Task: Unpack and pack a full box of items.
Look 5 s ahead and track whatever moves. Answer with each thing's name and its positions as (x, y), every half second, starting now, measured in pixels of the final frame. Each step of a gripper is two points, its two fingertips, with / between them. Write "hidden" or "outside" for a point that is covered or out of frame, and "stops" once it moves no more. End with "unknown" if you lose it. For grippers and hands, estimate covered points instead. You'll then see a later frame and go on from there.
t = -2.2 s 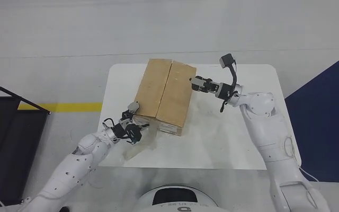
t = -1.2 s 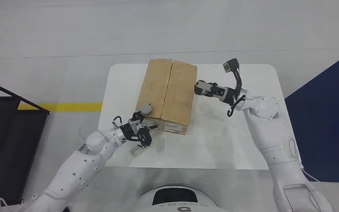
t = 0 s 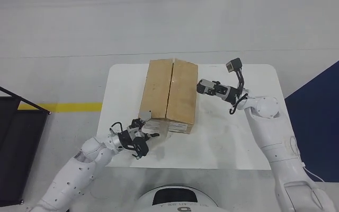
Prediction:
clear packing tape strip: (155, 142) (154, 142) (155, 141) (156, 140) (156, 133) (154, 122) (154, 119) (157, 125) (159, 132) (167, 138) (174, 141)
robot's left gripper: (149, 110)/(159, 135) (134, 125)/(140, 159) (148, 125)/(151, 152) (160, 122)/(162, 148) (167, 122)/(167, 151) (159, 115)/(157, 149) (151, 91)/(155, 124) (142, 86)/(148, 114) (137, 87)/(144, 115) (147, 114)/(148, 145) (148, 124)/(147, 159)
robot's right gripper: (202, 82)/(197, 84) (196, 77)/(193, 80) (200, 75)/(196, 79) (206, 76)/(201, 81) (207, 76)/(202, 81) (207, 75)/(201, 81) (201, 79)/(197, 83) (175, 87)/(181, 89) (160, 87)/(172, 89) (158, 85)/(170, 89) (158, 83)/(170, 87)

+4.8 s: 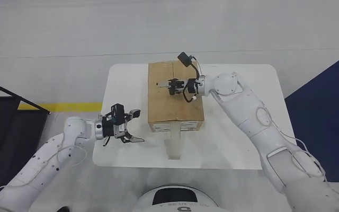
clear packing tape strip: (174, 141) (174, 141) (174, 141) (174, 138) (173, 131) (171, 123) (173, 131) (177, 138) (178, 138) (174, 136) (170, 134)
robot's left gripper: (140, 110)/(144, 142) (153, 137)/(150, 170) (165, 131)/(164, 157) (179, 133)/(177, 159) (177, 123)/(172, 156) (167, 106)/(164, 140) (168, 100)/(168, 129) (156, 97)/(157, 126) (144, 106)/(145, 137) stops
robot's right gripper: (157, 84)/(169, 88) (160, 84)/(171, 88) (165, 84)/(175, 89) (168, 85)/(178, 90) (196, 70)/(193, 75) (211, 77)/(204, 82) (207, 76)/(205, 85) (206, 70)/(202, 78) (199, 70)/(196, 76) (205, 118)/(200, 114) (191, 128)/(190, 124)

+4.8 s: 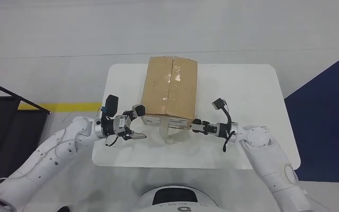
clear packing tape strip: (170, 134) (169, 134) (171, 133) (170, 132) (170, 131) (173, 131) (167, 122) (158, 114) (156, 107) (160, 97) (162, 94)
robot's left gripper: (144, 106)/(145, 137) (144, 106)/(145, 137) (142, 111)/(144, 140) (145, 124)/(148, 148) (153, 117)/(156, 138) (164, 119)/(166, 136) (168, 115)/(166, 139) (159, 104)/(158, 130) (159, 97)/(158, 120) (165, 89)/(169, 110) (167, 88)/(174, 107)
robot's right gripper: (191, 127)/(192, 124) (189, 132)/(189, 127) (196, 128)/(193, 123) (187, 119)/(188, 117) (186, 118)/(188, 117) (185, 118)/(188, 116) (190, 116)/(190, 114) (201, 112)/(198, 111) (211, 112)/(205, 109) (203, 87)/(196, 87) (194, 77)/(187, 80)

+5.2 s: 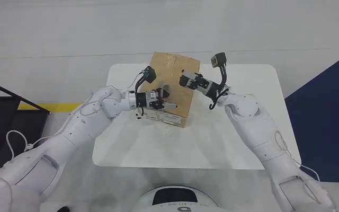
clear packing tape strip: (163, 94) (163, 94) (164, 93) (165, 88) (166, 85) stops
robot's left gripper: (169, 88)/(176, 106) (169, 88)/(178, 107) (173, 85)/(182, 106) (174, 75)/(183, 97) (172, 58)/(182, 69) (177, 42)/(183, 56) (166, 68)/(166, 98) (138, 84)/(140, 123) (132, 86)/(139, 120) (132, 82)/(150, 111) (140, 76)/(157, 102)
robot's right gripper: (184, 72)/(181, 77) (184, 61)/(181, 69) (181, 66)/(179, 73) (202, 69)/(196, 74) (196, 95)/(192, 93) (177, 95)/(179, 95) (196, 68)/(192, 68) (197, 60)/(192, 59) stops

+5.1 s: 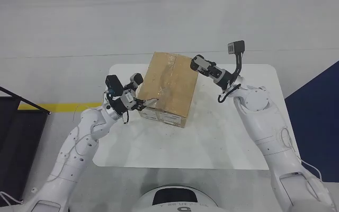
robot's left gripper: (140, 74)/(158, 100) (150, 82)/(167, 110) (149, 79)/(165, 106) (150, 79)/(165, 107) (153, 75)/(167, 103) (148, 77)/(164, 104) (150, 76)/(166, 102) (146, 77)/(164, 102) stops
robot's right gripper: (197, 60)/(192, 59) (197, 60)/(192, 59) (197, 60)/(192, 59) (197, 60)/(192, 59) (192, 61)/(190, 61) (189, 60)/(191, 60) (168, 64)/(180, 61) (162, 69)/(179, 68) (162, 70)/(172, 72) (160, 70)/(167, 72) (159, 60)/(159, 61)

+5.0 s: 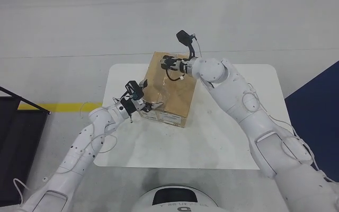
robot's right gripper: (159, 60)/(159, 61) (170, 56)/(173, 57) (153, 74)/(169, 76) (132, 70)/(152, 75) (124, 78)/(146, 81) (123, 60)/(145, 66) (148, 32)/(164, 41) (175, 43)/(186, 50) (187, 64)/(211, 59) (171, 100)/(194, 83) (171, 97)/(198, 81)

